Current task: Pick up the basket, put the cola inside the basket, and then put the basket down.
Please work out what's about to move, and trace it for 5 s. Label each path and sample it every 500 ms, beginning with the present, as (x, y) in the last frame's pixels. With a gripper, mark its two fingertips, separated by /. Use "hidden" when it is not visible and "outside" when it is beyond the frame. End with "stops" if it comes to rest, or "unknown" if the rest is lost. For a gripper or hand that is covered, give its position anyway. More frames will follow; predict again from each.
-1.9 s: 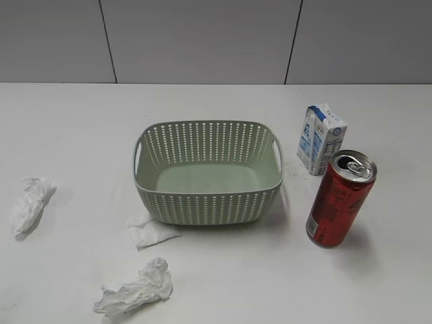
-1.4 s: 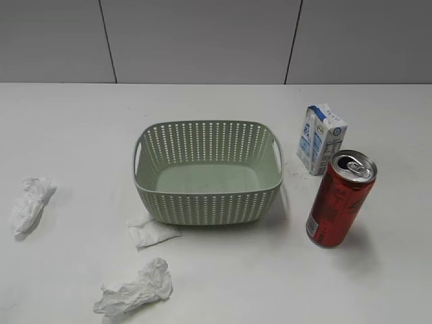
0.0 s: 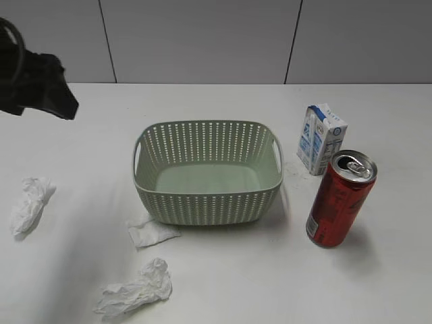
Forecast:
green perforated plastic basket: (208, 173) (208, 173) (208, 173) (205, 172) (199, 161) (192, 140) (187, 120) (189, 116) (189, 124) (189, 133) (187, 139)
red cola can: (341, 198) (341, 198) (341, 198) (341, 198) (341, 198) (341, 198) (341, 198) (341, 199) (342, 199) (343, 199) (350, 166)
robot's left gripper: (52, 116)/(94, 121) (115, 146)/(153, 146) (128, 176)/(158, 175) (143, 182)/(148, 182) (131, 132)/(131, 132) (117, 131)/(117, 131) (126, 125)/(126, 125) (127, 127)/(127, 127) (129, 137)/(129, 137) (130, 146)/(130, 146) (126, 144)/(126, 144)
robot's right gripper: outside outside outside outside outside outside (365, 158)/(420, 163) (334, 180)/(384, 182) (319, 177)/(364, 179) (321, 191)/(358, 193) (330, 151)/(366, 151)

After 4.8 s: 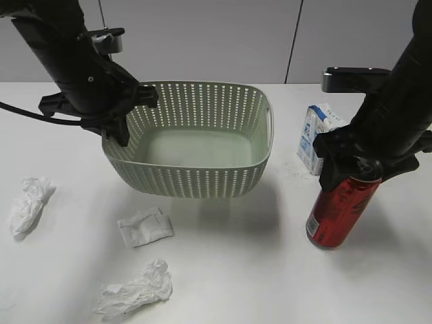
green perforated plastic basket: (189, 139) (188, 140) (201, 143) (201, 145) (198, 148) (197, 152) (196, 156) stops
red cola can: (344, 200) (341, 107) (261, 78) (244, 136) (248, 149) (245, 150) (242, 151) stops
robot's left gripper: (128, 145)/(128, 145) (129, 143)/(129, 143) (142, 145)/(142, 145) (140, 145)/(140, 145) (127, 147)/(127, 147) (134, 147)/(134, 147) (137, 167)/(149, 164) (119, 144)/(161, 139) (15, 108)/(58, 106) outside outside
robot's right gripper: (324, 185)/(360, 186) (316, 26)/(354, 25) (217, 106)/(249, 92) (213, 133)/(250, 114) (225, 43)/(269, 41) outside/(416, 1) outside outside outside outside outside

